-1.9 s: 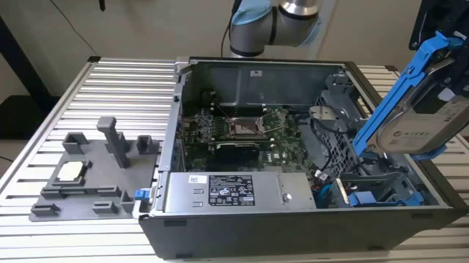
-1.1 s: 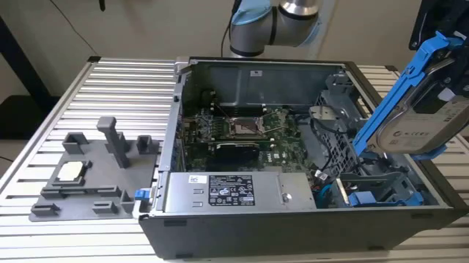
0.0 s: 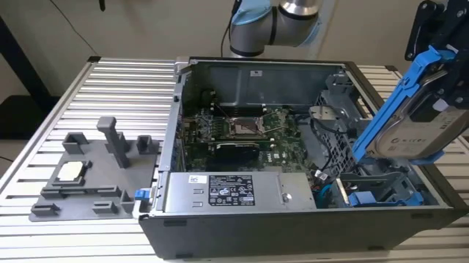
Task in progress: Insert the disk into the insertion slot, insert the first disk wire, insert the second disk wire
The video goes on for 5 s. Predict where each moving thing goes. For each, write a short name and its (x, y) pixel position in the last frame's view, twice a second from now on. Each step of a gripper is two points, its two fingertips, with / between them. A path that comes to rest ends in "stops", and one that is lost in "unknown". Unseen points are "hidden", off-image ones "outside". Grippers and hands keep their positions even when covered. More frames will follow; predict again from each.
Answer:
hard disk in blue caddy: (424, 113) (421, 119) (417, 125) (414, 131) (410, 136) (407, 142) (403, 147) (399, 151) (396, 156) (394, 160) (392, 163)
gripper: (406, 107)/(418, 120) (403, 113)/(415, 127) (401, 119)/(413, 133) (399, 125)/(410, 139) (397, 131)/(408, 144) (395, 136)/(405, 149) (392, 140)/(401, 154) (388, 145)/(398, 159) (385, 149)/(395, 163) (383, 153)/(392, 167) (380, 157)/(389, 171)

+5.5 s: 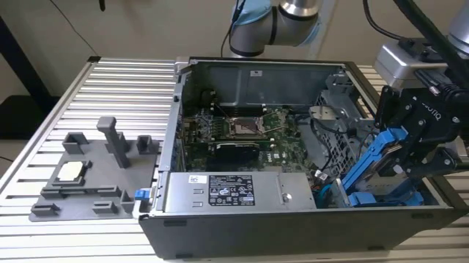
gripper: (378, 161)/(386, 175) (376, 163)/(384, 177) (375, 162)/(385, 178) (373, 157)/(389, 182) (373, 157)/(389, 182) (374, 160)/(387, 180) (375, 162)/(385, 178) (372, 159)/(382, 175) (369, 158)/(379, 174) stops

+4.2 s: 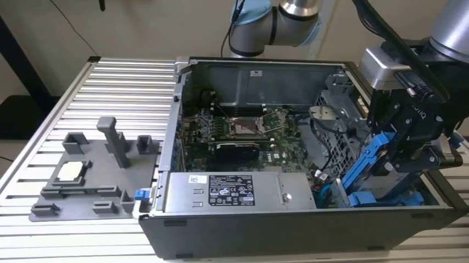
hard disk in blue caddy: (383, 170) (383, 171) (383, 171) (383, 171) (383, 171) (383, 171) (380, 177) (375, 186) (369, 196) (367, 199) (367, 199)
gripper: (369, 158)/(379, 174) (369, 157)/(380, 175) (368, 155)/(380, 176) (368, 155)/(380, 176) (369, 154)/(381, 175) (370, 147)/(385, 171) (371, 147)/(382, 165) (372, 145)/(381, 161) (377, 138)/(387, 153) (379, 135)/(388, 150) (380, 135)/(389, 150)

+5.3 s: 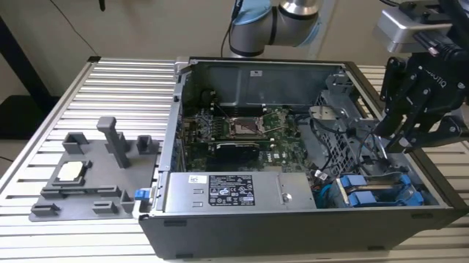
gripper: (381, 135)/(391, 151) (392, 135)/(402, 151) (402, 135)/(414, 151) (411, 136)/(423, 151) (418, 136)/(430, 152) (421, 137)/(434, 152) (419, 137)/(432, 152) (418, 138)/(432, 153) stops

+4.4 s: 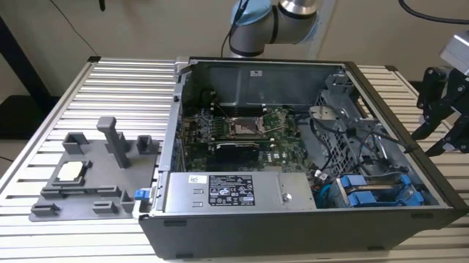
gripper: (419, 138)/(432, 153) (418, 140)/(432, 155) (417, 142)/(432, 157) (417, 143)/(432, 157) (416, 142)/(431, 157) (413, 142)/(427, 157) (411, 143)/(425, 157) (410, 142)/(423, 156) (408, 140)/(421, 154) (412, 142)/(421, 151) (409, 142)/(418, 152)

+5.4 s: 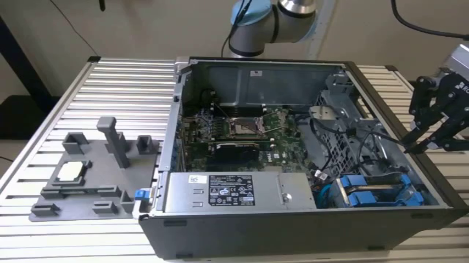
black disk cable: (374, 134) (374, 134) (374, 134) (374, 134) (374, 134) (373, 134) (372, 135) (370, 136) (368, 138) (366, 139) (364, 141)
gripper: (407, 142)/(416, 152) (410, 142)/(418, 152) (408, 142)/(416, 152) (410, 143)/(418, 152) (410, 143)/(418, 152) (412, 145)/(416, 150) (408, 147)/(412, 152) (401, 151)/(405, 155) (397, 154)/(401, 159) (396, 156)/(400, 161) (396, 158)/(400, 163)

